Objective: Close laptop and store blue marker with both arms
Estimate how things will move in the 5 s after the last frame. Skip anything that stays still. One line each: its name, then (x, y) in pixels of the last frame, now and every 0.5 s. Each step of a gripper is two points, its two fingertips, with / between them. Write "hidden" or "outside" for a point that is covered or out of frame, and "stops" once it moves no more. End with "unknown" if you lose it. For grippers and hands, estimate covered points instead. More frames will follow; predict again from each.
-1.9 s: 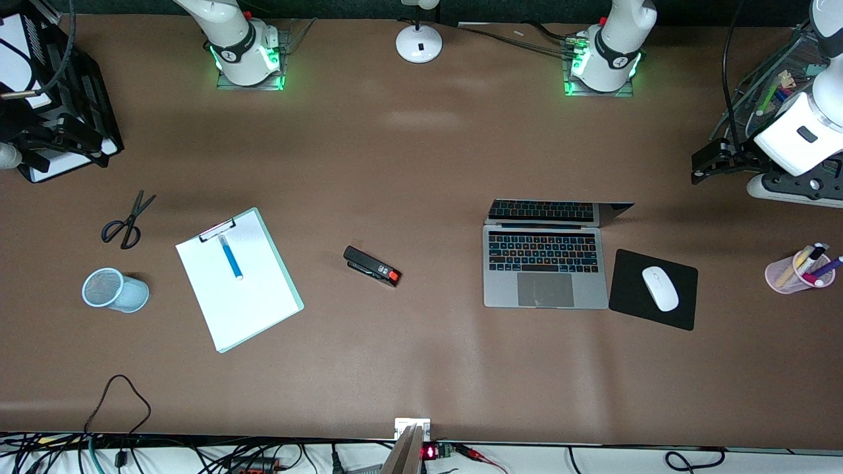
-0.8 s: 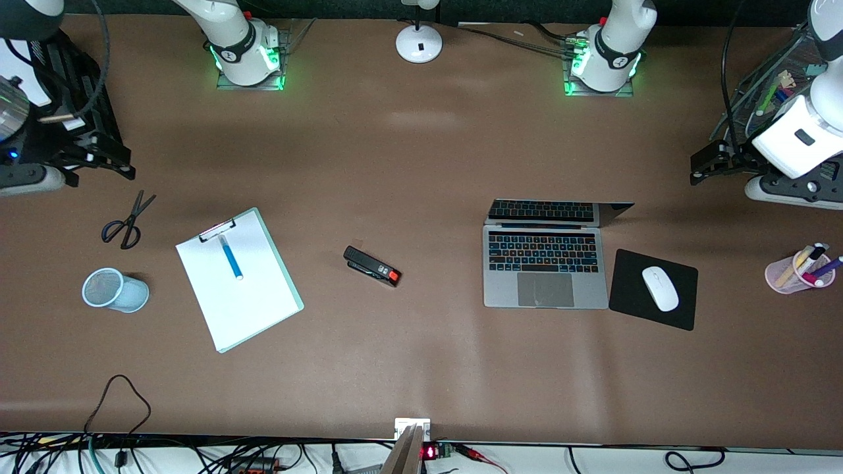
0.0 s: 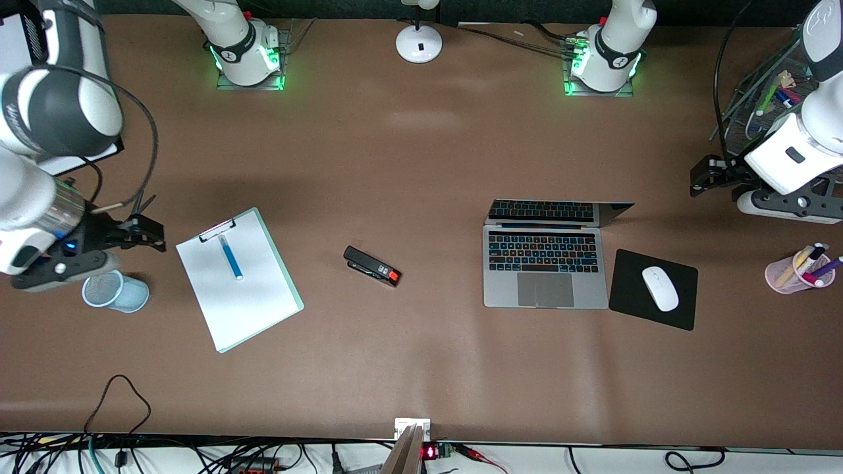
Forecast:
robot's left gripper: (691, 193)/(730, 198) (699, 192)/(700, 192) (659, 166)/(659, 166) (615, 141)/(615, 141) (575, 164)/(576, 164) (557, 190)/(557, 190) (551, 220)/(552, 221) (551, 244)/(552, 244) (556, 273)/(557, 273) (548, 285)/(548, 285) (537, 286)/(537, 286)
robot's right gripper: (114, 262)/(163, 248) (153, 258)/(198, 242) (156, 262)/(199, 243) (168, 272)/(207, 253) (179, 272)/(215, 253) (198, 272)/(224, 258) (214, 275)/(232, 262) (220, 278)/(234, 268) (224, 276)/(236, 267) (228, 278)/(239, 270) (229, 282)/(234, 278)

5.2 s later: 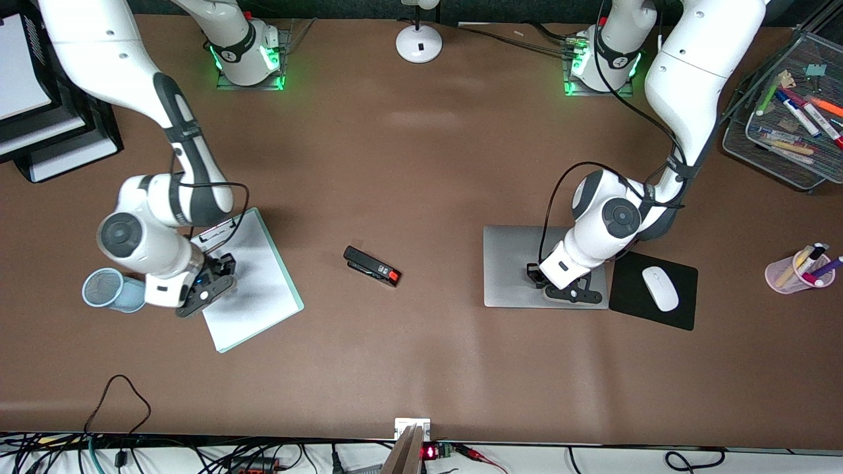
blue marker: (224, 273) (185, 286) (178, 287) (171, 288) (121, 268) (70, 269) (55, 269) (79, 272) (101, 280) (109, 285) (114, 289)
robot's left gripper: (536, 286)/(536, 286) (535, 288)/(535, 288) (549, 288)/(550, 288) (587, 259)/(592, 260) (595, 227)/(631, 234) (644, 190)/(699, 195) (665, 202)/(719, 205) (666, 191)/(721, 194) (691, 187)/(746, 191) (686, 175)/(740, 181) (686, 175)/(740, 181)
robot's right gripper: (221, 287)/(227, 283) (186, 301)/(193, 297) (182, 302)/(190, 297) (181, 300)/(188, 295) (134, 275)/(141, 268) (91, 278)/(97, 270) (76, 277)/(82, 269) (81, 275)/(87, 268) (104, 281)/(109, 274) (89, 290)/(97, 279) (58, 310)/(84, 271)

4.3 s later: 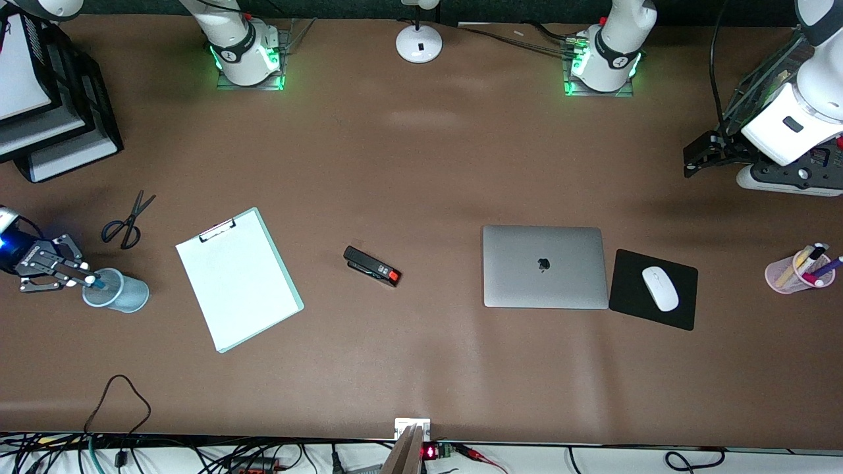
blue marker: (107, 284) (112, 288) (118, 291) stops
robot's right gripper: (97, 285)/(102, 278) (68, 303)/(89, 272) (46, 323)/(76, 282) (54, 322)/(95, 285) (80, 302)/(125, 276) (94, 251)/(146, 241) (89, 197)/(142, 194) (78, 160)/(132, 157) (76, 148)/(130, 145) stops

